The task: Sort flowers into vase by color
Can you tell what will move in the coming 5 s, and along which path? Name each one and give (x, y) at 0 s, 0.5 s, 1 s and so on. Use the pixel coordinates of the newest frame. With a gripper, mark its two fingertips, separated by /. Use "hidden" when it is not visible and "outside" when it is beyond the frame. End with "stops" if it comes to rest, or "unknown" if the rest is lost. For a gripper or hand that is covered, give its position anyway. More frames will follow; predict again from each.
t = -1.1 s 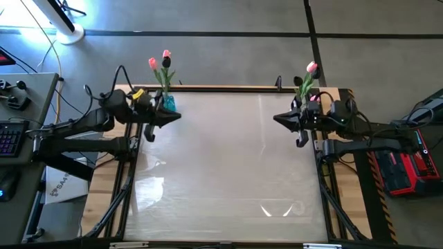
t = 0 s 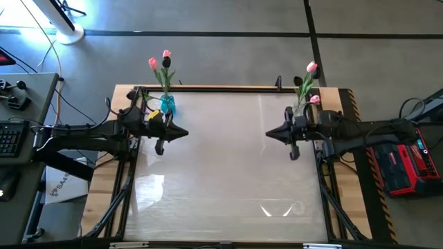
red and yellow tulip bouquet: hidden hidden hidden (394, 191) (367, 122) hidden hidden hidden hidden hidden hidden
robot's left gripper: (189, 133)/(189, 133) (187, 133)/(187, 133) (182, 137)/(182, 137) (176, 140)/(176, 140) (168, 137)/(168, 137) (176, 136)/(176, 136) (181, 141)/(181, 141) (178, 146)/(178, 146) (175, 143)/(175, 143) (175, 143)/(175, 143) (175, 139)/(175, 139)
robot's right gripper: (266, 134)/(266, 134) (268, 130)/(268, 130) (277, 131)/(277, 131) (275, 134)/(275, 134) (281, 134)/(281, 134) (282, 134)/(282, 134) (282, 134)/(282, 134) (282, 134)/(282, 134) (284, 131)/(284, 131) (282, 136)/(282, 136) (280, 141)/(280, 141)

